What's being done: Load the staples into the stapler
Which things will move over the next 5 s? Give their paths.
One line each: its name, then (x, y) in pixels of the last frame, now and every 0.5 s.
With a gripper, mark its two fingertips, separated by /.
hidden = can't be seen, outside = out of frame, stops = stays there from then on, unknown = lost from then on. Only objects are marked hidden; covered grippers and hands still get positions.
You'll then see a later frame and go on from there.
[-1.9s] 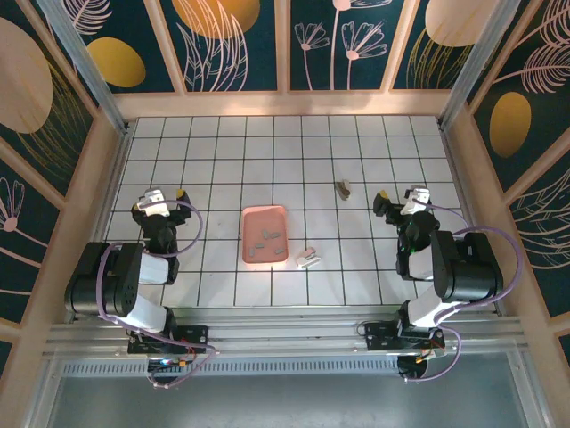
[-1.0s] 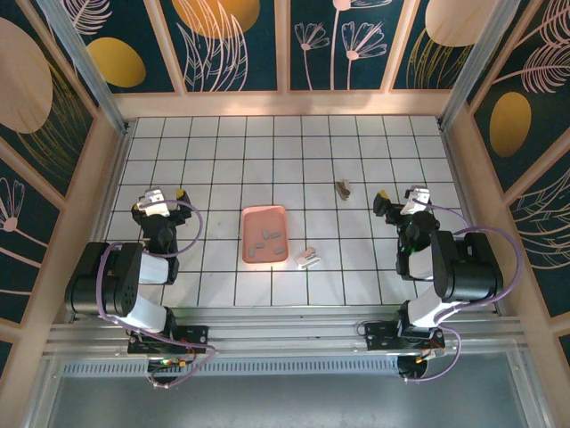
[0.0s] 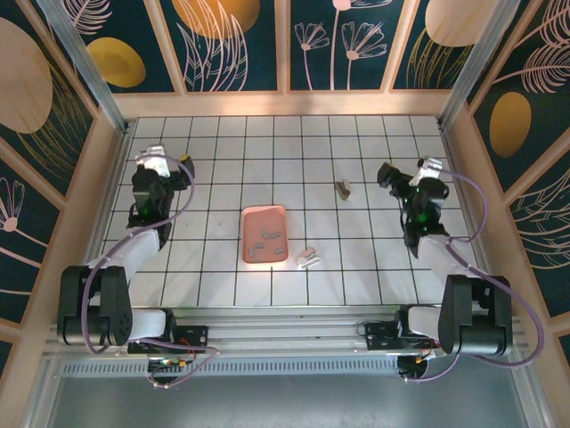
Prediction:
pink mini stapler: (308, 259) (308, 259) (308, 259) (308, 259) (309, 259) (307, 251) (295, 215) (283, 179) (276, 164) (272, 162) (270, 158)
robot's left gripper: (156, 159)/(183, 156) (178, 171)/(202, 170) (177, 177)/(202, 176) (176, 179)/(202, 177) (178, 182)/(203, 180) (182, 176)/(206, 175) (215, 142)/(231, 149) (235, 160)/(246, 177) (254, 158)/(265, 176) (256, 156)/(267, 175) (259, 157)/(269, 174)
robot's right gripper: (388, 164)/(416, 174) (337, 208)/(358, 229) (295, 243)/(315, 260) (298, 248)/(316, 262) (305, 257)/(317, 266) (306, 244)/(313, 249) (278, 183)/(285, 181) (280, 161)/(285, 159) (272, 165)/(276, 164) (270, 160)/(273, 160) (267, 156)/(270, 156)

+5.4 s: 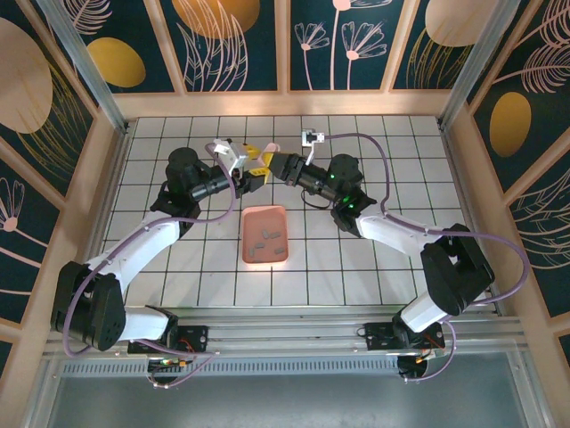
pink mini stapler: (268, 155) (268, 152) (273, 163) (277, 174) (280, 181) (280, 182) (280, 182) (280, 182) (281, 184) (282, 186) (280, 188)
robot's left gripper: (260, 152)/(270, 167) (264, 155)/(266, 158) (270, 160)/(272, 163) (276, 174)/(276, 179) (276, 180)/(276, 184) (276, 181)/(276, 185) (276, 181)/(276, 185) (276, 180)/(276, 185) (277, 181)/(277, 185) (276, 174)/(276, 188) (274, 170)/(275, 187)
robot's right gripper: (265, 155)/(268, 155) (265, 152)/(268, 152) (295, 149)/(303, 144) (296, 174)/(302, 158) (291, 187)/(292, 171) (289, 190)/(288, 176) (287, 191)/(286, 176) (287, 189)/(286, 179) (287, 188)/(286, 180) (288, 189)/(288, 182) (283, 194)/(285, 187)

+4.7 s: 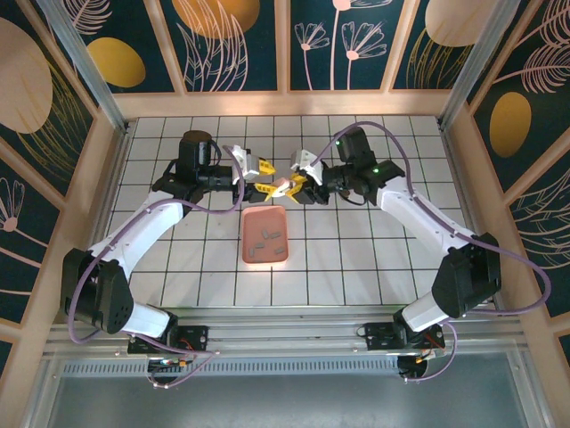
pink mini stapler: (282, 187) (279, 189) (274, 183) (279, 186) (284, 189) (290, 189) (287, 183) (286, 182) (290, 182) (310, 190) (318, 208)
robot's left gripper: (275, 172)/(276, 188) (274, 172)/(275, 189) (275, 176)/(276, 190) (276, 179)/(276, 184) (280, 180)/(280, 184) (282, 178)/(282, 182) (281, 170)/(281, 174) (280, 171)/(280, 174) (280, 165)/(280, 173) (242, 133)/(264, 146) (217, 147)/(244, 151)
robot's right gripper: (288, 193)/(289, 186) (282, 195)/(283, 188) (279, 190)/(280, 183) (279, 192)/(280, 185) (295, 197)/(297, 190) (300, 204)/(302, 196) (302, 204)/(308, 191) (286, 188)/(294, 168) (283, 184)/(285, 178) (307, 189)/(312, 187) (319, 205)/(325, 206)

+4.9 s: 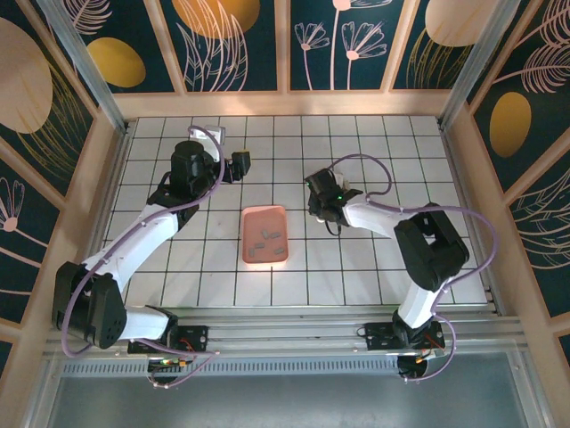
grey-brown mini stapler: (343, 189) (343, 189) hidden (343, 189) (343, 189) (343, 189) (320, 181) (298, 173) (275, 165) stops
robot's left gripper: (218, 147)/(245, 152) (217, 148)/(244, 151) (218, 146)/(244, 149) (224, 143)/(250, 147) (231, 141)/(256, 145) (234, 136)/(258, 140) (251, 130)/(270, 137) (267, 147)/(278, 157) (267, 154)/(277, 162) (270, 156)/(278, 163) (276, 159)/(278, 161)
robot's right gripper: (319, 203)/(324, 204) (314, 211)/(319, 212) (305, 204)/(321, 206) (338, 178)/(360, 180) (335, 191)/(353, 190) (338, 191)/(346, 189) (313, 175)/(320, 171) (282, 176)/(289, 169) (277, 169)/(284, 162) (275, 167)/(281, 160) (273, 166)/(279, 159)

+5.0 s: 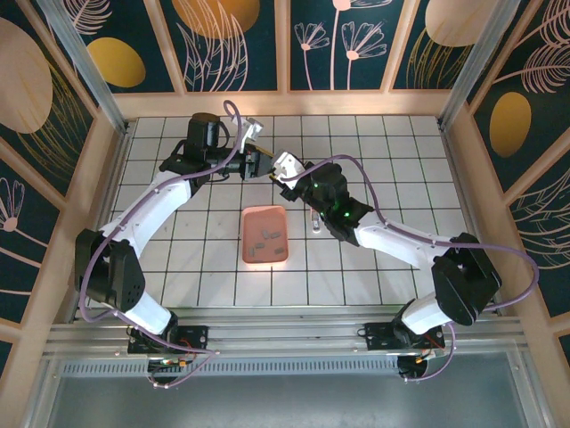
grey-brown mini stapler: (271, 166) (272, 164) (276, 165) (276, 172) (277, 174) (278, 173) (279, 173) (281, 178) stops
robot's left gripper: (276, 159)/(278, 161) (276, 157)/(277, 158) (277, 160)/(278, 162) (276, 170)/(277, 174) (275, 172)/(275, 176) (276, 170)/(276, 175) (275, 165)/(275, 180) (273, 169)/(273, 187) (274, 173)/(274, 186) (273, 175)/(273, 183) (272, 174)/(273, 180)
robot's right gripper: (273, 166)/(279, 159) (270, 170)/(283, 156) (288, 171)/(301, 154) (285, 176)/(292, 157) (283, 182)/(288, 163) (282, 185)/(286, 166) (281, 184)/(282, 177) (288, 191)/(289, 183) (283, 189)/(284, 182) (282, 190)/(283, 183) (280, 192)/(286, 173)

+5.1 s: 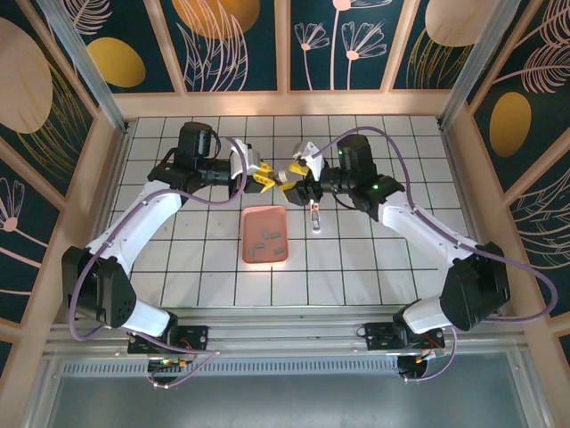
grey-brown mini stapler: (279, 177) (276, 177) (276, 177) (281, 180) (281, 183) (281, 166) (281, 149) (282, 143) (290, 145) (321, 171) (338, 202)
robot's left gripper: (272, 173)/(272, 179) (269, 172)/(270, 178) (268, 173)/(269, 178) (268, 174)/(269, 179) (269, 174)/(270, 179) (268, 160)/(270, 164) (262, 142)/(265, 147) (264, 143)/(266, 148) (263, 142)/(267, 149) (249, 126)/(264, 137) (245, 140)/(261, 148)
robot's right gripper: (281, 188)/(289, 170) (280, 173)/(292, 164) (275, 174)/(288, 168) (293, 175)/(305, 172) (300, 188)/(313, 185) (311, 157)/(321, 165) (300, 140)/(305, 153) (296, 132)/(298, 140) (297, 132)/(297, 135) (340, 145)/(343, 144) (336, 195)/(337, 192)

